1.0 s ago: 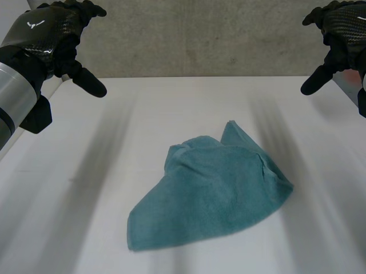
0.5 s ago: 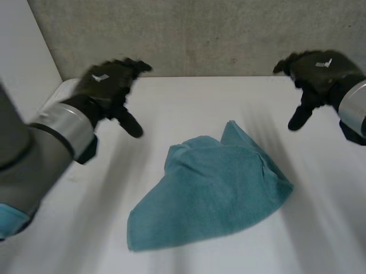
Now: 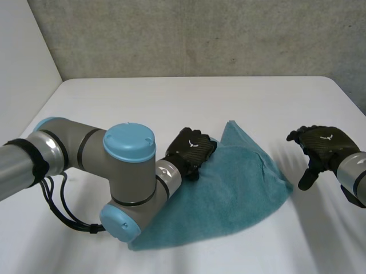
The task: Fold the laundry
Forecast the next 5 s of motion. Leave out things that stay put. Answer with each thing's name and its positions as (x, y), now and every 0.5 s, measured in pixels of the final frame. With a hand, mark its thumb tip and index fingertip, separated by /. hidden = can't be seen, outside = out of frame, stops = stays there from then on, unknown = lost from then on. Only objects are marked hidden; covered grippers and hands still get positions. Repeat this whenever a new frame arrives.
teal towel: (210, 191) (200, 179) (172, 137) (147, 100) (164, 184) (167, 179) (180, 175) (184, 187) (188, 186) (211, 168) (223, 157)
left hand: (196, 177)/(216, 144) (180, 150)/(198, 115) (144, 121)/(157, 83) (116, 126)/(124, 85) (154, 192)/(165, 142) (157, 187)/(170, 155) (155, 194)/(166, 174) (142, 166)/(148, 151) (162, 179)/(172, 153) (187, 193)/(198, 169) (198, 198)/(211, 168)
right hand: (301, 187)/(288, 139) (276, 177)/(266, 141) (244, 133)/(239, 112) (245, 98)/(235, 77) (245, 151)/(233, 128) (250, 114)/(238, 91) (248, 97)/(237, 73) (245, 107)/(233, 86) (249, 98)/(237, 77) (254, 74)/(244, 51) (259, 58)/(249, 34)

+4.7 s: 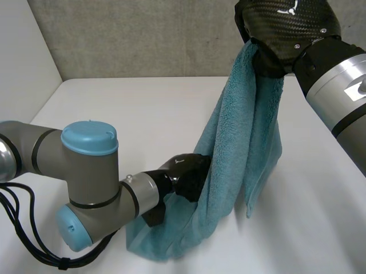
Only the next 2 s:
teal towel: (221, 162) (224, 154) (227, 145) (232, 153) (234, 160)
left hand: (196, 199)/(209, 175) (199, 197)/(212, 164) (202, 194)/(215, 154) (194, 166)/(203, 144) (177, 159)/(186, 136)
right hand: (256, 64)/(246, 41) (261, 54)/(252, 30) (267, 43)/(257, 18) (262, 57)/(251, 32) (262, 66)/(251, 42)

